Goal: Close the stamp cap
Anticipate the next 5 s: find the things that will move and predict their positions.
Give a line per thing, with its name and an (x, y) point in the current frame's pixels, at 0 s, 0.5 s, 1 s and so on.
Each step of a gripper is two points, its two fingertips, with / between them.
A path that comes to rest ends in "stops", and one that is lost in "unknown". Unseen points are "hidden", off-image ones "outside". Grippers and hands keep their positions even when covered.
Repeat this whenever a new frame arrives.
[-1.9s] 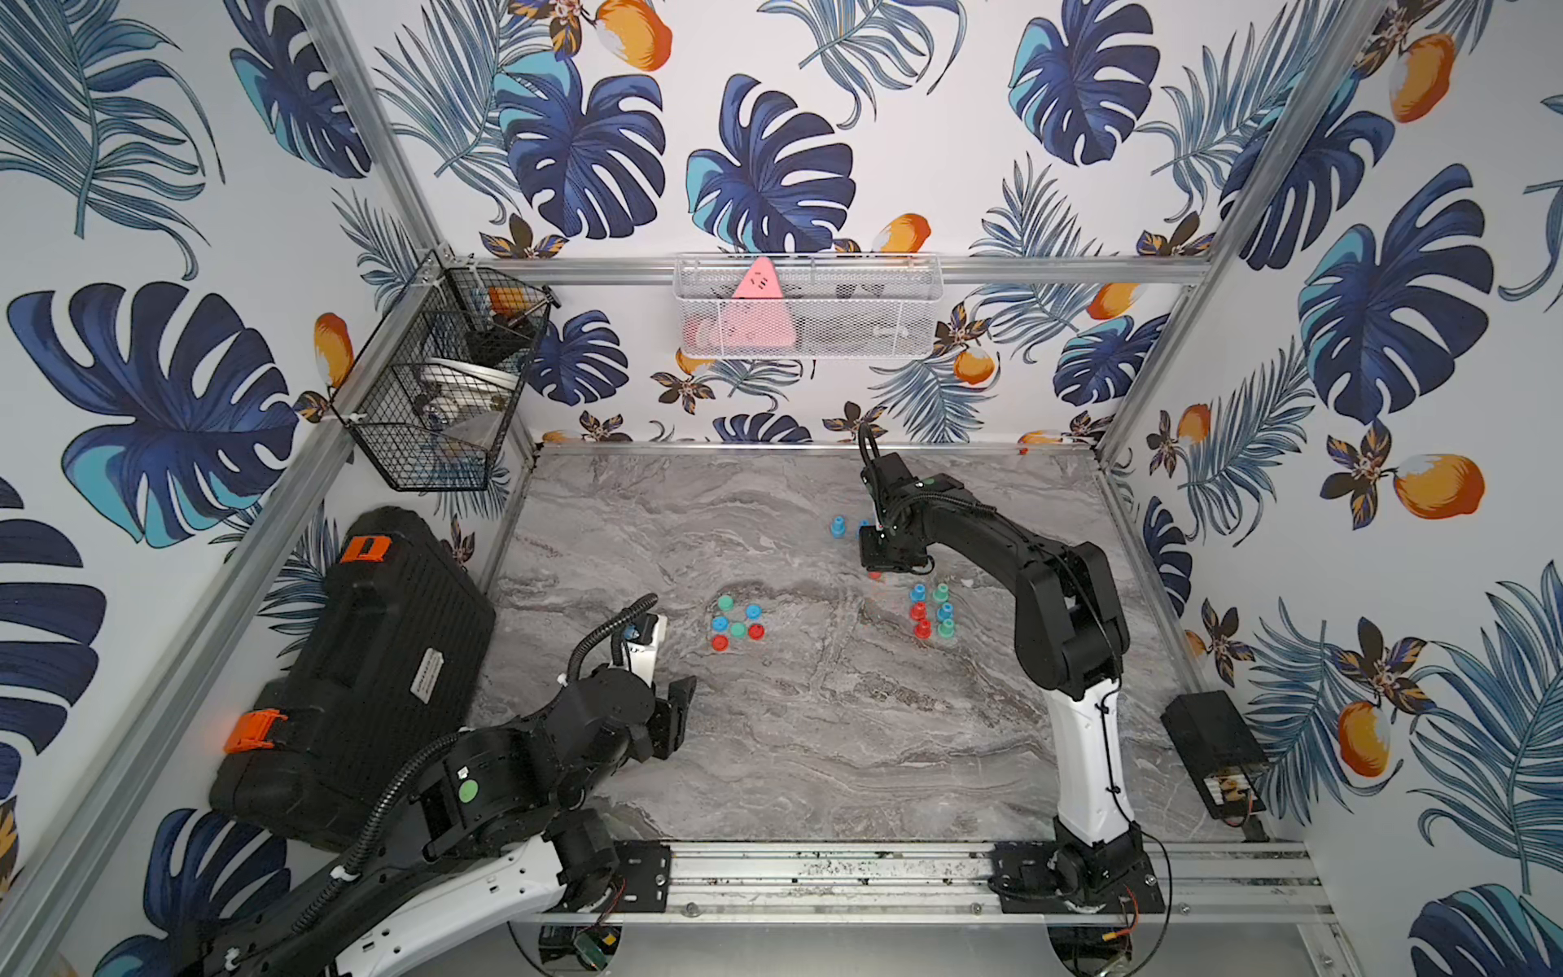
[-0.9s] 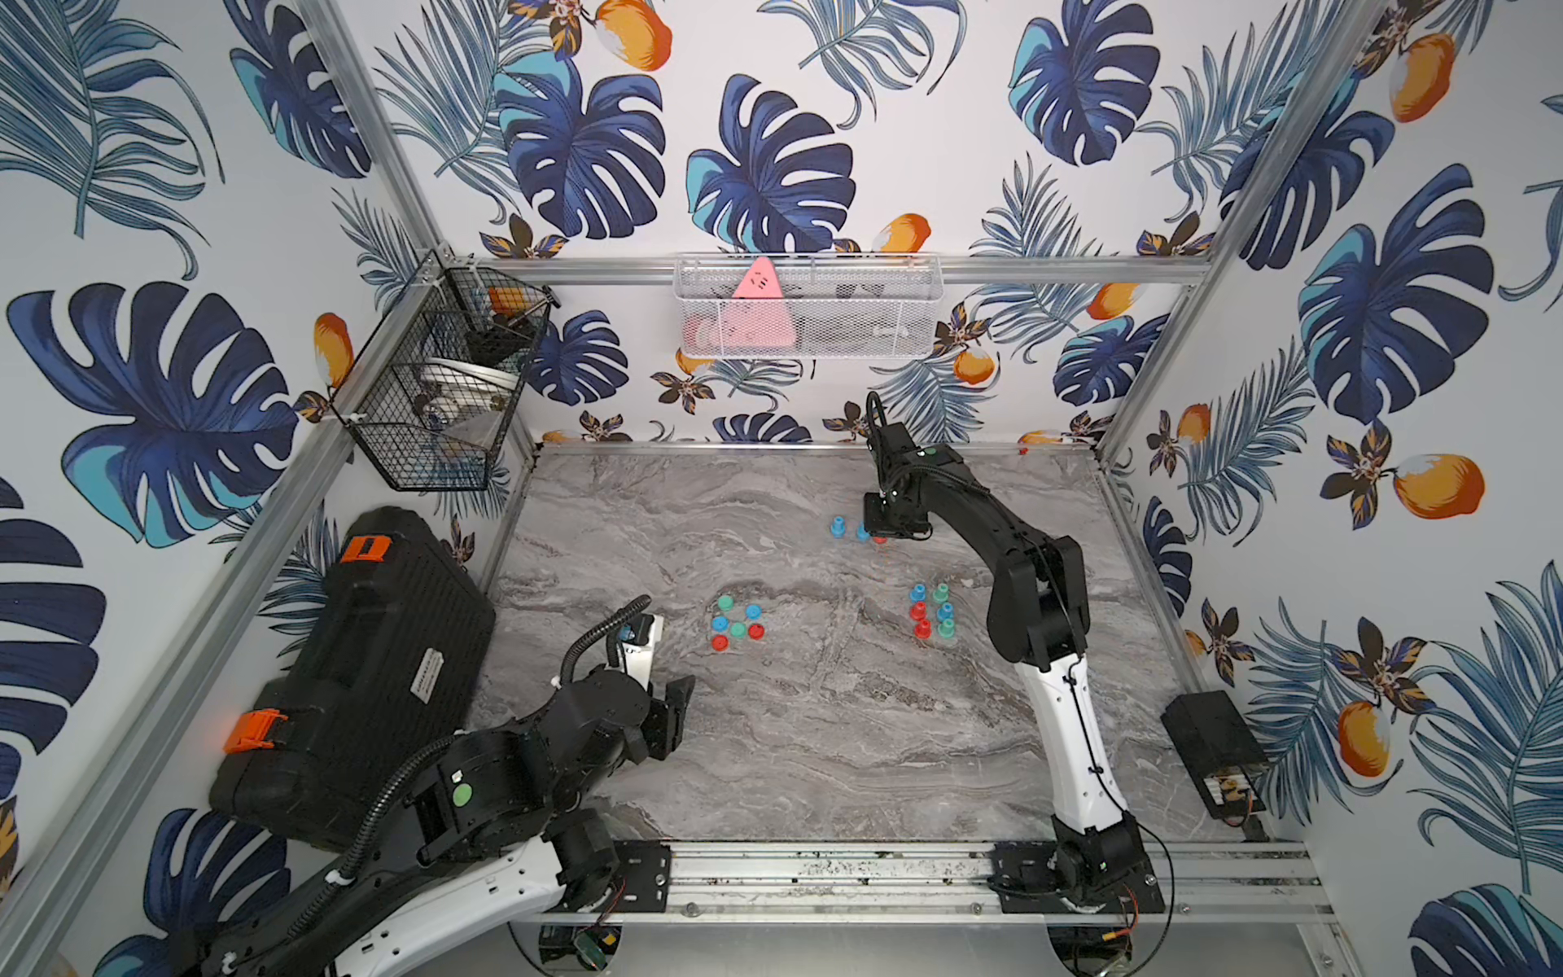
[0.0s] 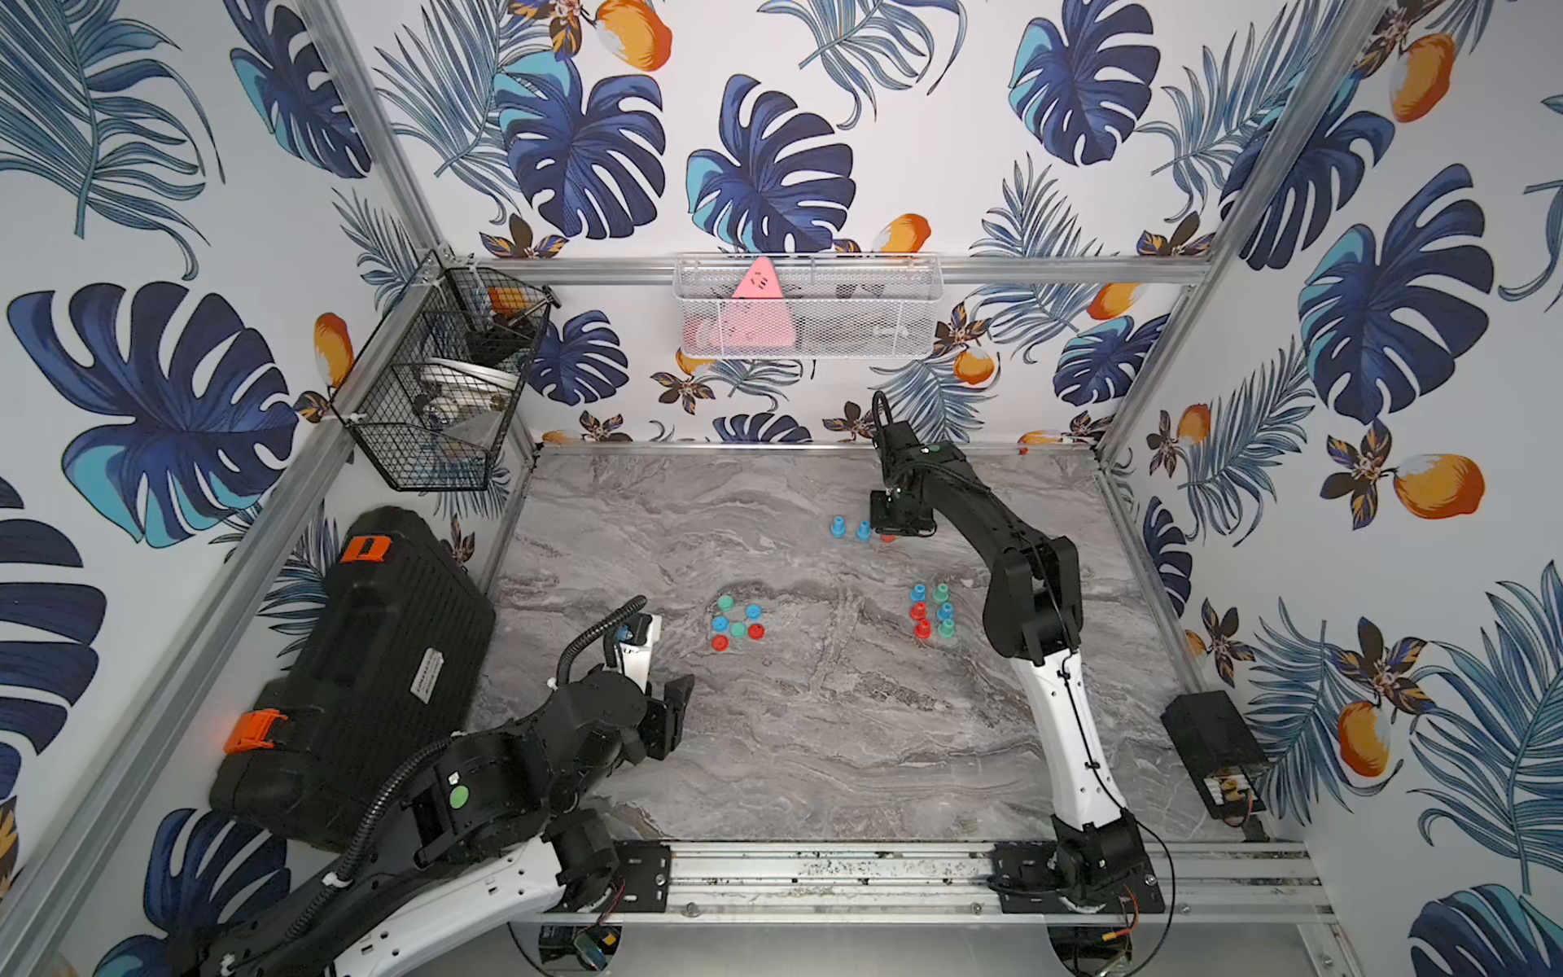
robot's left gripper: (651, 668)/(694, 681) (650, 669)/(693, 681) (649, 668)/(692, 681) (648, 668)/(691, 680) (648, 668)/(691, 681) (651, 669)/(694, 681) (656, 670)/(699, 682) (662, 669)/(704, 681) (712, 666)/(754, 679) (742, 644)/(781, 652) (749, 634)/(785, 635)
robot's right gripper: (885, 530)/(894, 531) (884, 530)/(897, 530) (886, 523)/(902, 524) (908, 526)/(927, 527) (941, 571)/(963, 572) (971, 655)/(995, 658) (966, 664)/(990, 666) stops

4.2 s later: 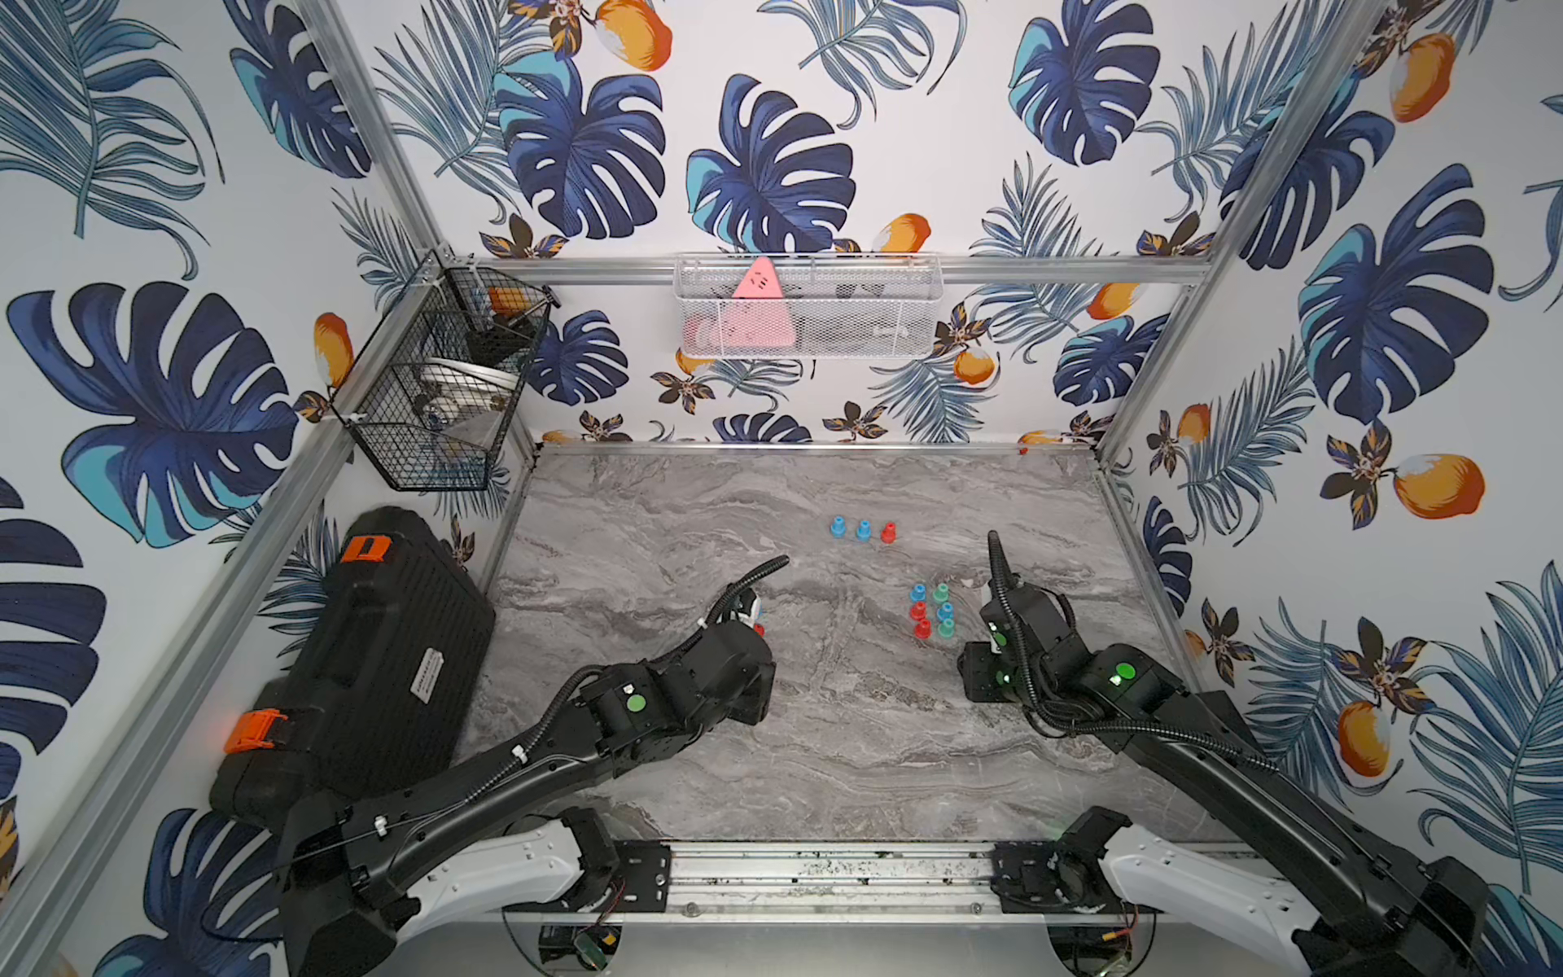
robot's left gripper: (729, 658)/(770, 670) (744, 634)/(783, 639) (748, 628)/(783, 627) (751, 625)/(785, 623) (754, 628)/(787, 624) (757, 630)/(789, 626) (758, 626)/(790, 621) (760, 629)/(791, 625) (769, 627)/(799, 623) (803, 635)/(833, 634) (832, 640)/(863, 642)

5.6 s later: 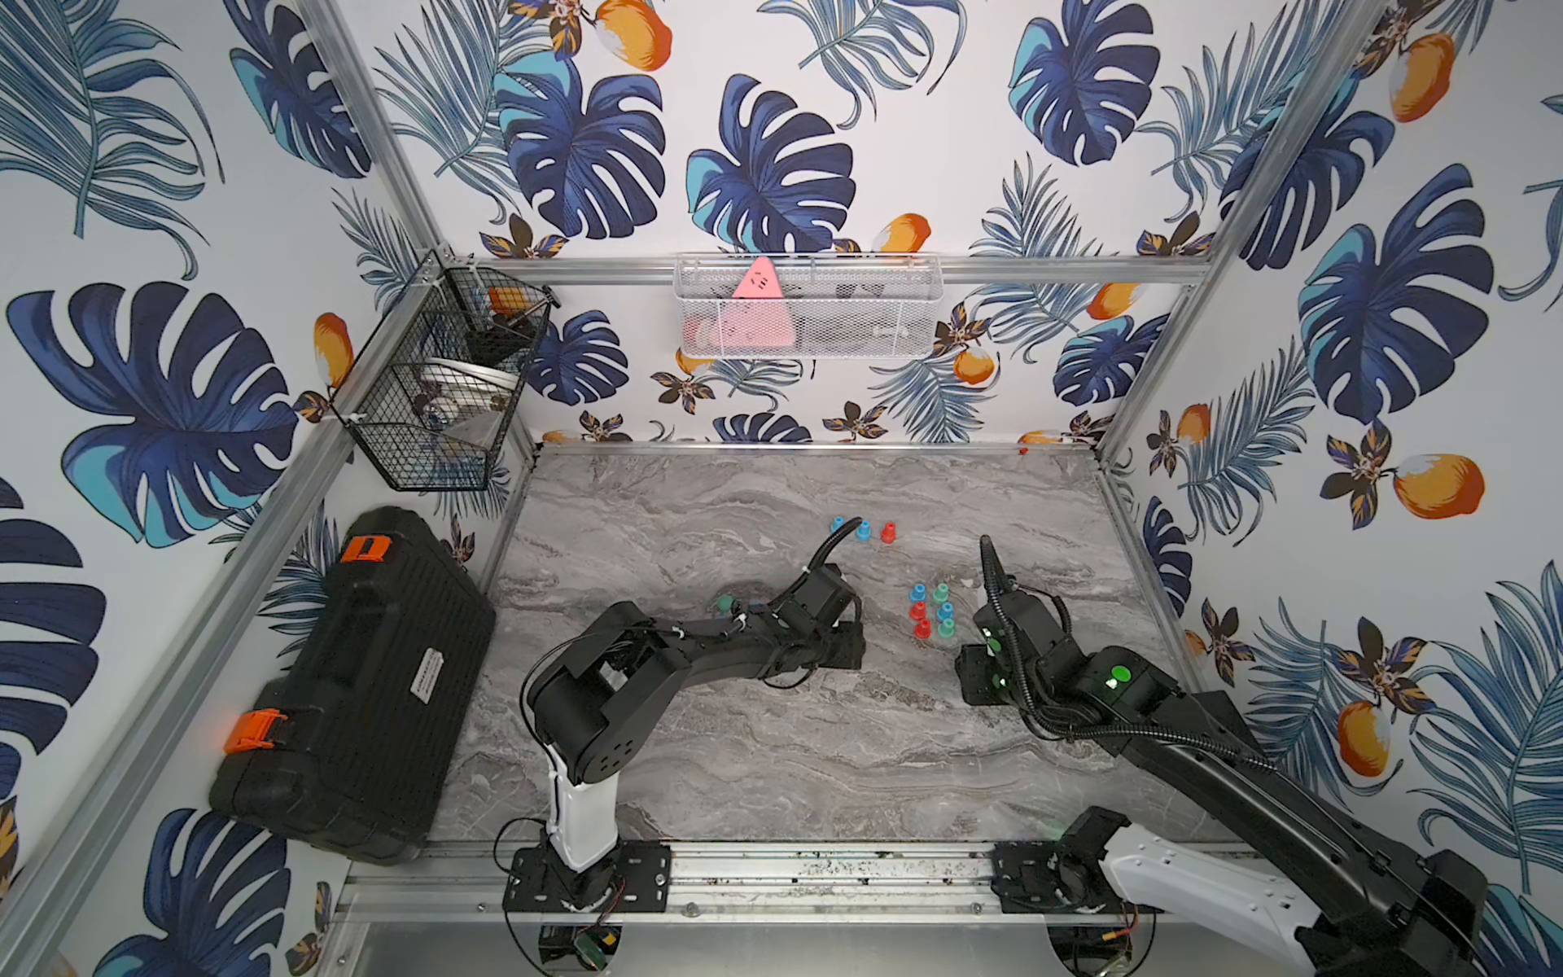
robot's left gripper: (833, 644)/(865, 646) (839, 631)/(871, 634) (816, 629)/(850, 634) (747, 643)/(786, 653) (694, 656)/(736, 668) (665, 657)/(709, 671) stops
robot's right gripper: (957, 665)/(985, 665) (957, 665)/(985, 665) (957, 665)/(985, 665) (956, 666)/(985, 665) (957, 665)/(987, 665) (950, 676)/(978, 677) (928, 650)/(956, 649) (921, 624)/(947, 625) (911, 635)/(935, 636) stops

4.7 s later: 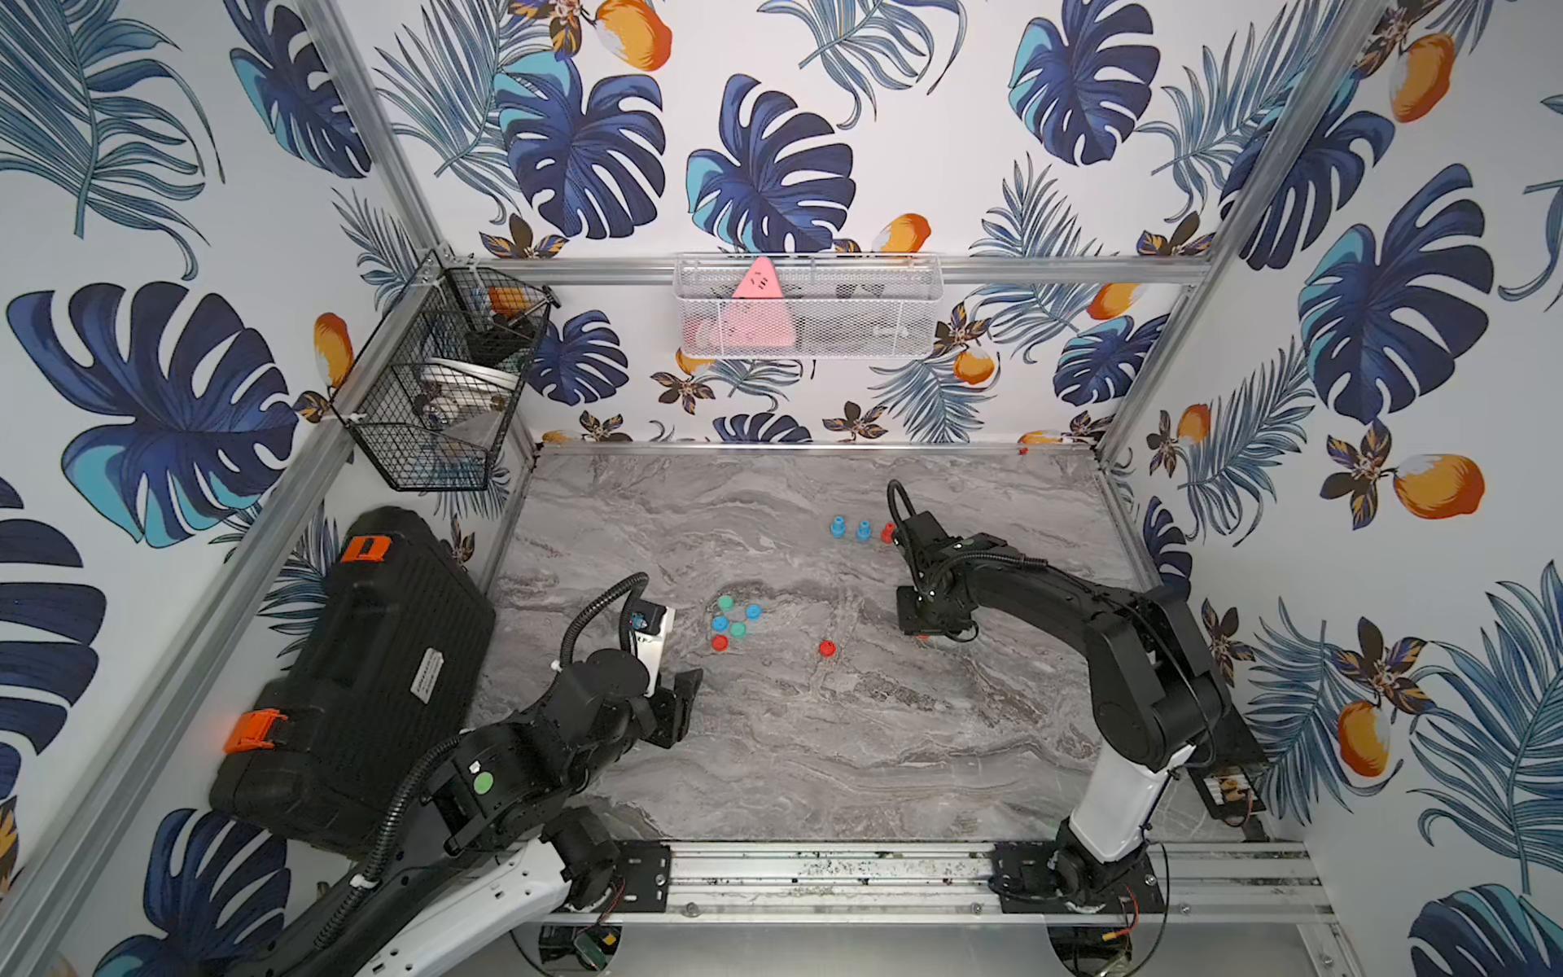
robot's right gripper: (910, 627)/(932, 627) (913, 627)/(932, 627) (919, 628)/(926, 628) (889, 636)/(898, 635) (834, 641)/(842, 639) stops

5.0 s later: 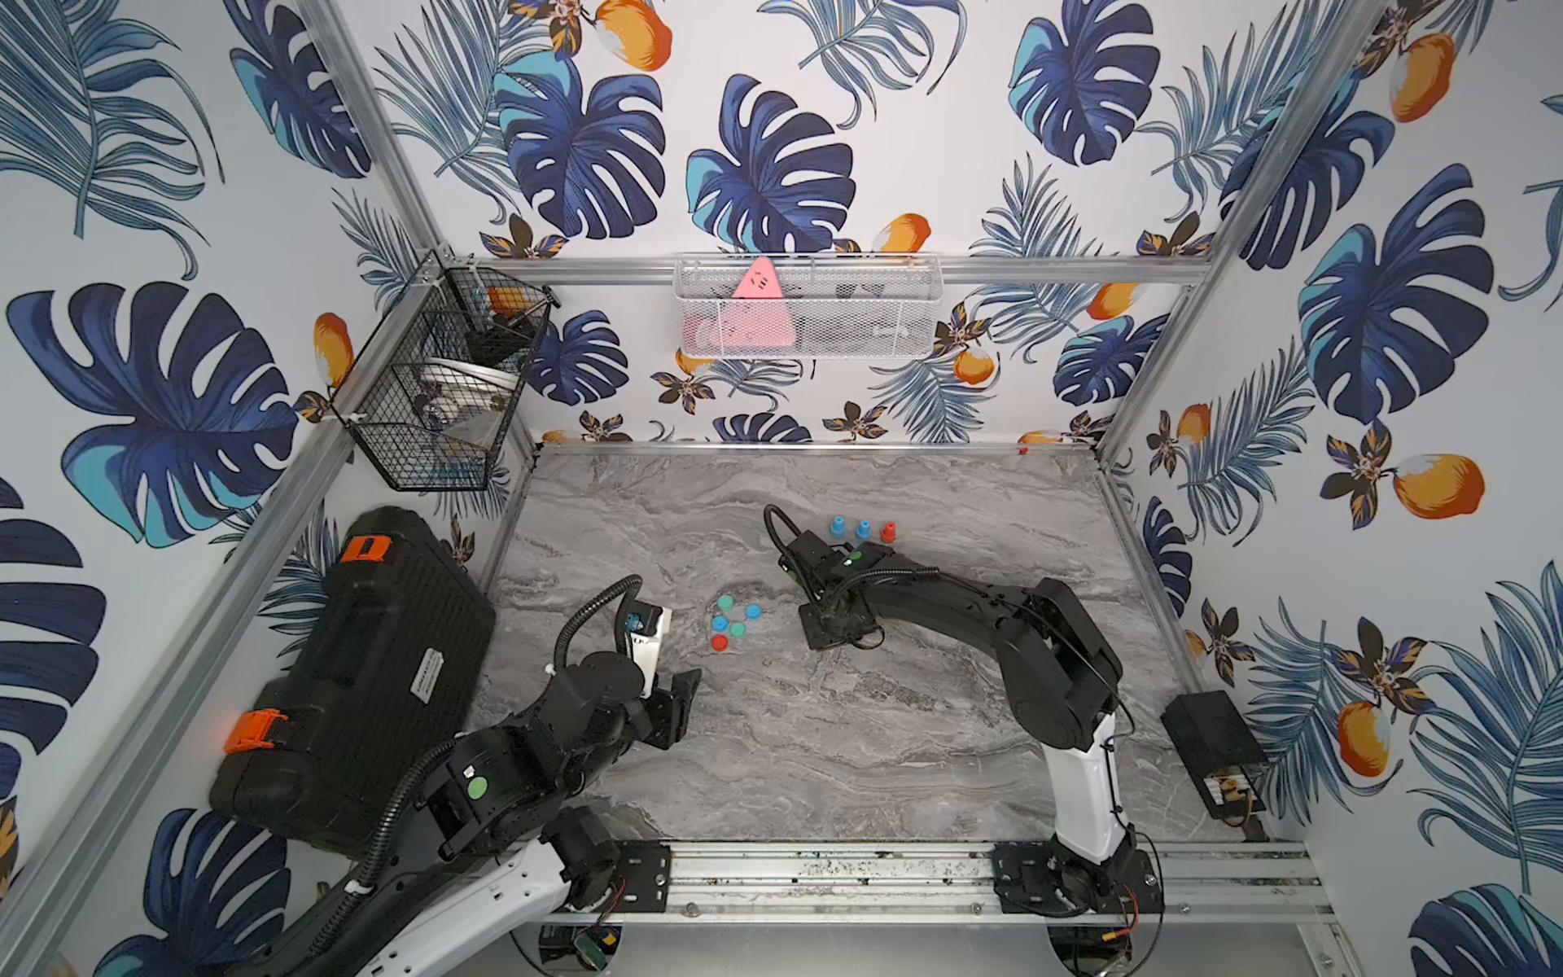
robot's right gripper: (829, 639)/(838, 637) (868, 599)/(876, 598) (895, 558)/(903, 558) (905, 533)/(913, 533) (910, 534)/(918, 534) (906, 527)/(914, 528) (903, 524)/(917, 525) (909, 524)/(924, 526) (924, 542)/(941, 544) (957, 586)/(976, 588) (988, 663)/(1010, 666)

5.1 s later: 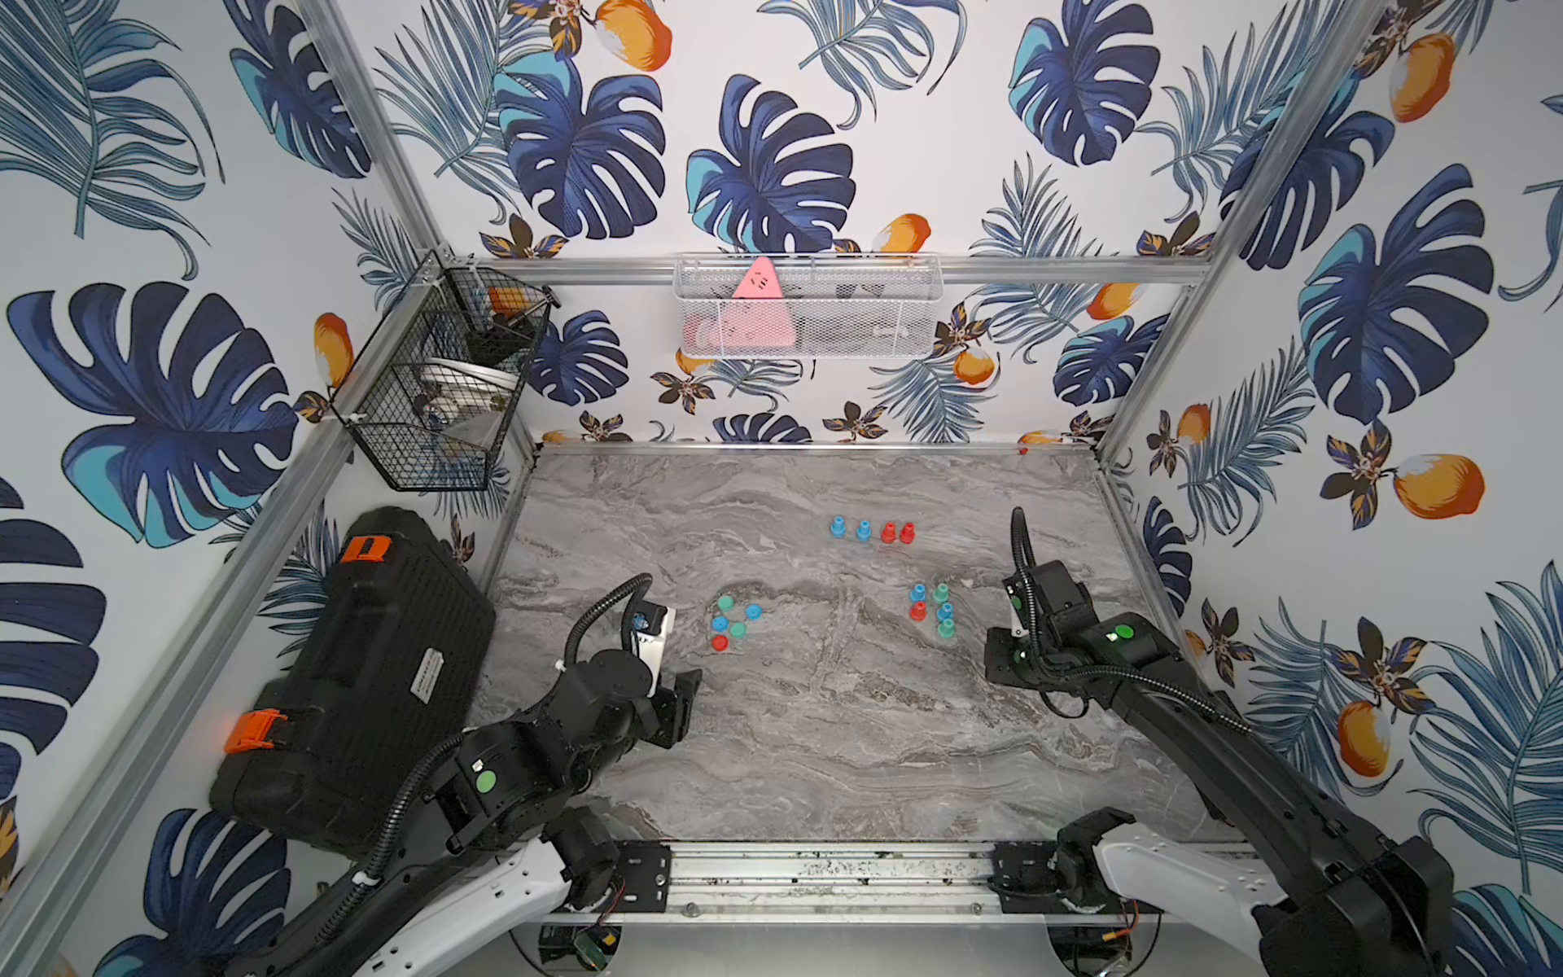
robot's left gripper: (658, 660)/(702, 675) (670, 664)/(713, 679) (706, 664)/(746, 676) (719, 654)/(757, 653) (723, 641)/(759, 636) (722, 634)/(756, 628) (722, 639)/(755, 633) (720, 638)/(753, 632) (720, 641)/(753, 635) (732, 649)/(764, 644) (777, 666)/(810, 666)

